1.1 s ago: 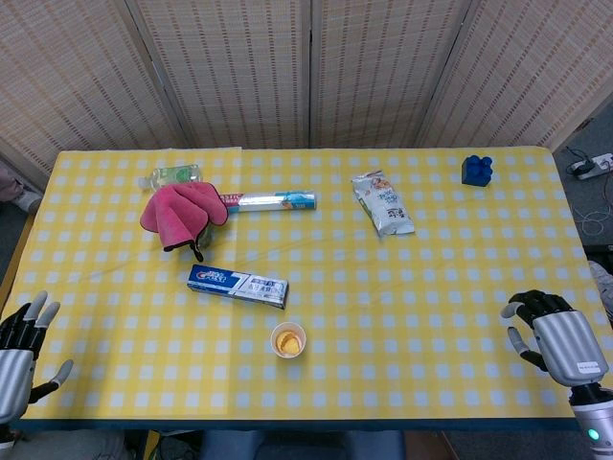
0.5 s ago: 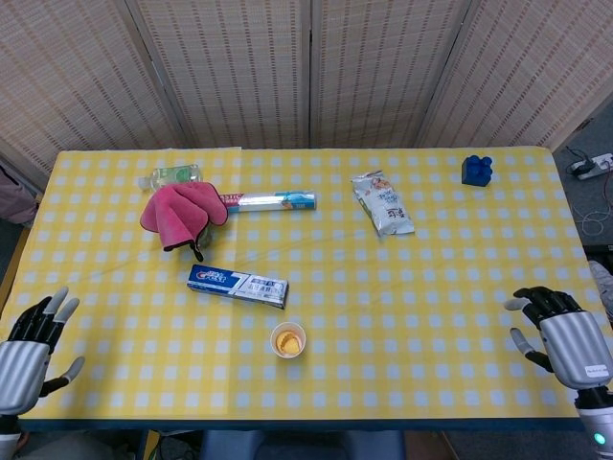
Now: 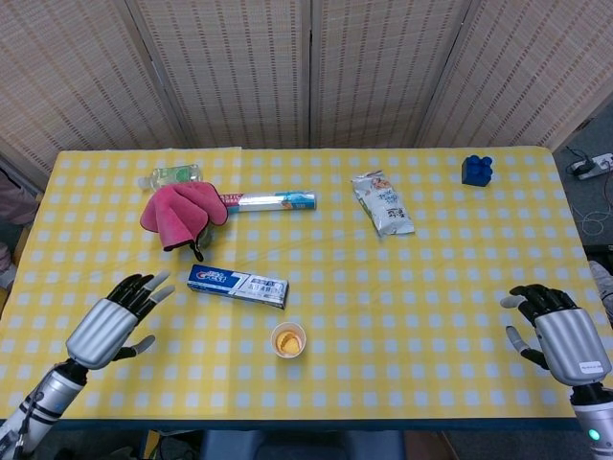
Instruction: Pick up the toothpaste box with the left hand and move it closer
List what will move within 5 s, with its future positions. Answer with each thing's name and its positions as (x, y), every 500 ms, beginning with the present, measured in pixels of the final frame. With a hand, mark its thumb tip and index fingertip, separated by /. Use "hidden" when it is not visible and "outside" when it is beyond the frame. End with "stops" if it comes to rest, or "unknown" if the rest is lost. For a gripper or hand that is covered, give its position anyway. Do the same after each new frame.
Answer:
blue and white toothpaste box: (238, 287) (238, 287) (238, 287) (238, 287) (235, 285) (205, 282) (164, 283) (145, 269) (135, 257) (159, 276) (196, 308)
white toothpaste tube: hidden hidden hidden hidden hidden hidden (186, 290) (194, 279) (182, 275) (167, 283) (164, 287)
left robot hand: (152, 338)/(172, 288) (196, 328)/(224, 284) (203, 312)/(230, 271) (208, 301)/(232, 264) (204, 299)/(227, 266) (173, 298)/(197, 265) (143, 296)/(164, 268) (125, 287)/(149, 255) (109, 283)/(131, 243) (134, 299)/(152, 259) (176, 319)/(193, 289)
right robot hand: (509, 328)/(502, 303) (515, 329)/(510, 303) (519, 329)/(512, 303) (521, 330)/(515, 305) (525, 330)/(519, 306) (521, 331)/(515, 306) stops

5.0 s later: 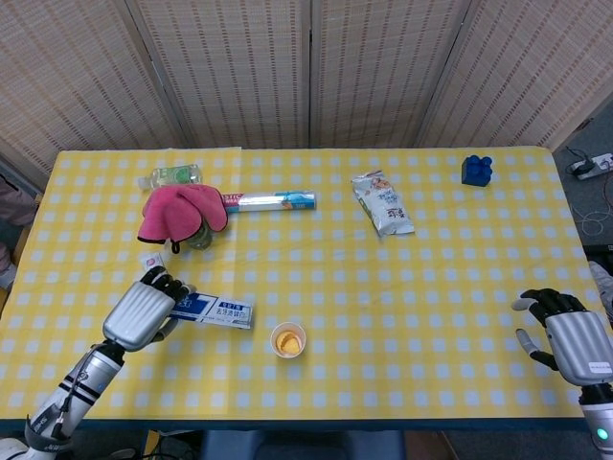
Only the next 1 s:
blue and white toothpaste box: (196, 308) (190, 320) (188, 351)
left robot hand: (176, 319)/(193, 289) (168, 333)/(186, 296) (146, 338)/(163, 287)

